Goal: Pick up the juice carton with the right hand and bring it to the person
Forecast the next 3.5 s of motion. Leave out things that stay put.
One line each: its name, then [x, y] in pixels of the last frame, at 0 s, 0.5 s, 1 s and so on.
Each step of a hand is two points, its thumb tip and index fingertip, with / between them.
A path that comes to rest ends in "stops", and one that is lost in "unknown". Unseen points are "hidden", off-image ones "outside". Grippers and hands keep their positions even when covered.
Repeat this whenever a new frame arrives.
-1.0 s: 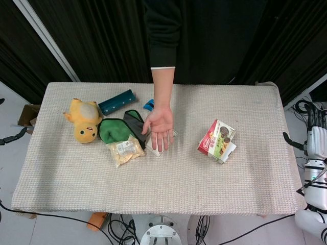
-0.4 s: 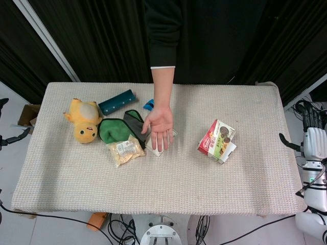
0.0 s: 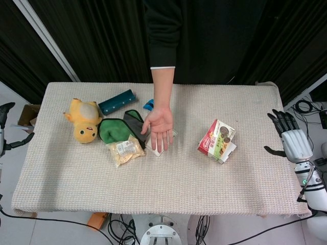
red, green and white carton: [217, 139] [217, 139] [214, 140] [214, 139] [202, 133] [169, 130] [163, 131] [162, 133]
left robot hand: [34, 133]/[15, 104] [51, 152]/[41, 121] [53, 155]/[44, 125] [53, 156]/[44, 126] [51, 156]/[43, 126] [51, 157]/[41, 127] [49, 156]/[40, 127] [48, 159]/[38, 129]
right robot hand: [265, 147]/[268, 114] [231, 144]/[218, 124] [218, 147]/[201, 127] [217, 147]/[200, 131] [206, 145]/[189, 125] [172, 145]/[154, 126] [164, 146]/[145, 125] [222, 146]/[210, 115]

